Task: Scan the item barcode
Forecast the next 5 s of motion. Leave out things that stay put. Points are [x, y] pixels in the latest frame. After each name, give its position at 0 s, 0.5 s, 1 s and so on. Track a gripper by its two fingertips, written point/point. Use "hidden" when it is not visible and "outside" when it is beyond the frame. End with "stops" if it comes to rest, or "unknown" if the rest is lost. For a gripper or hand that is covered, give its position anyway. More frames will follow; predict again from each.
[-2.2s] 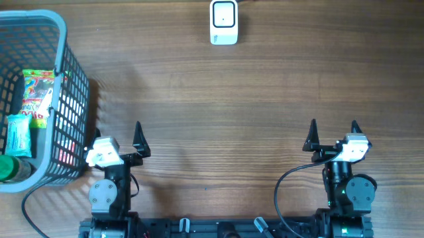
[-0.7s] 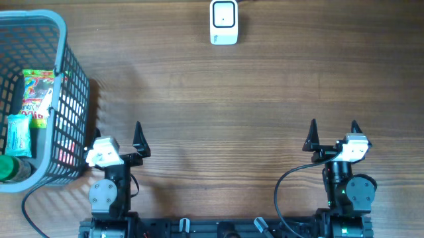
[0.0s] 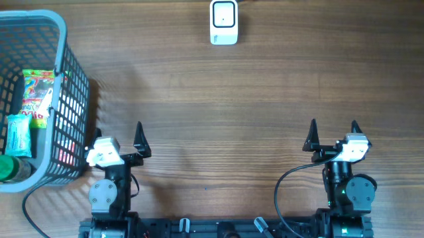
small red box: [66, 152] hidden hidden hidden [66, 152] [66, 152] [57, 145] [35, 128] [13, 110] [53, 107] [133, 113]
left gripper: [98, 127]/[139, 121] [86, 120]/[132, 116] [53, 117]/[82, 112] [20, 114]/[32, 108] [8, 118]/[12, 114] [29, 132]/[34, 134] [35, 134]/[41, 142] [21, 120]/[25, 129] [6, 105]/[8, 116] [47, 104]/[52, 113] [126, 111]/[137, 115]

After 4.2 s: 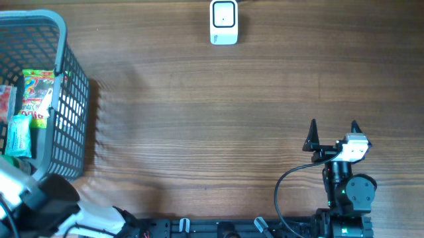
small red box: [5, 103] [85, 109] [165, 115] [246, 121] stops
white packet: [56, 106] [56, 106] [56, 106] [56, 106] [56, 106] [56, 106] [56, 106] [55, 105] [55, 105] [91, 91] [153, 69]
left gripper: [0, 99]/[1, 111] [79, 107]/[86, 114] [158, 114]/[171, 116] [237, 122]/[256, 119] [111, 29]/[138, 31] [16, 59]/[34, 60] [39, 84]/[53, 82] [41, 91]/[53, 89] [43, 98]/[53, 96] [88, 89]/[97, 90] [163, 71]/[169, 74]

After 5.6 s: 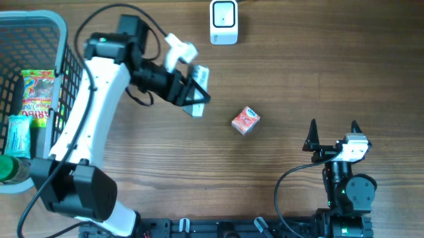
white packet: [197, 91] [208, 97] [211, 96] [212, 109] [212, 111] [212, 111] [212, 111] [212, 111] [212, 111] [217, 108] [219, 107]
colourful Haribo bag: [42, 99] [42, 99] [42, 99] [42, 99] [42, 99] [41, 100] [27, 95] [58, 99] [188, 134] stops
left gripper: [205, 95]/[211, 99] [213, 99]/[218, 106] [213, 91]/[219, 93] [203, 93]/[212, 78] [92, 83]/[104, 72] [21, 84]/[33, 79] [23, 91]/[32, 90] [53, 100]/[61, 100] [185, 140]/[193, 132] [62, 68]/[83, 72] [5, 67]/[22, 67]

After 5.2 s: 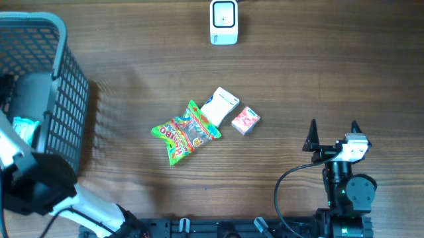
teal packet: [21, 139] [21, 139] [21, 139] [21, 139] hidden hidden hidden hidden [45, 58] [200, 72] [265, 97]
left gripper: [0, 86]/[11, 79] [27, 112]/[43, 97] [30, 123]/[45, 109] [25, 131]/[42, 119] [20, 135]/[37, 127] [22, 134]/[36, 126] [24, 132]/[35, 126] [22, 120]/[29, 116] [44, 63]/[51, 58] [200, 82]/[203, 76] [267, 106]/[273, 98]

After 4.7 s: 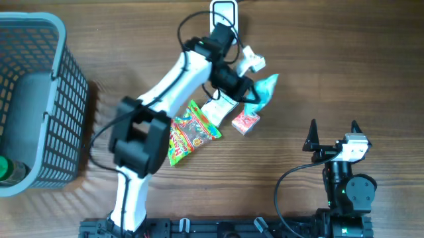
grey plastic basket: [39, 103] [39, 103] [39, 103] [39, 103] [39, 105] [39, 114] [40, 118] stops
left gripper: [258, 102]/[259, 97] [273, 109]/[282, 99] [90, 97]/[110, 91] [6, 109]/[24, 104] [6, 127]/[27, 126] [0, 159]/[13, 155] [0, 159]/[8, 156] outside outside outside outside

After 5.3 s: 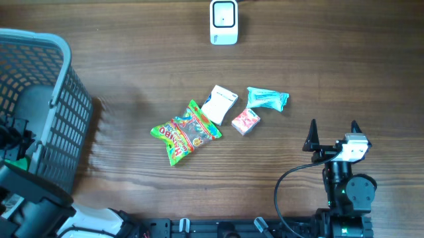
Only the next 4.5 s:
jar with green lid: [16, 166] [16, 166] [16, 166] [16, 166] [16, 166] [16, 166] [16, 166] [46, 120] [76, 74] [99, 37]
left gripper: [10, 153]/[28, 147] [4, 158]/[19, 151] [1, 165]/[15, 156] [1, 164]/[10, 155] [2, 163]/[10, 156] [4, 165]/[18, 160] [7, 167]/[25, 164] [40, 125]/[56, 115] [73, 83]/[87, 67] [99, 50]/[111, 28]

